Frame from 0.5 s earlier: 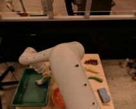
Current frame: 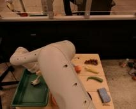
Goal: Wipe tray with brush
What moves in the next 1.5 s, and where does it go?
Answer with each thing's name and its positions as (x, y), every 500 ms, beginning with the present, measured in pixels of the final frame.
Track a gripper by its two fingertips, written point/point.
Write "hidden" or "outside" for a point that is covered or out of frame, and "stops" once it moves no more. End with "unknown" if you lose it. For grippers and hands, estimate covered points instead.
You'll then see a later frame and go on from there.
white dish brush: (37, 80) (32, 84) (33, 88) (38, 87)
robot's right gripper: (44, 75)/(44, 74) (38, 78)/(38, 77) (40, 83)/(40, 82) (46, 84)/(46, 83)

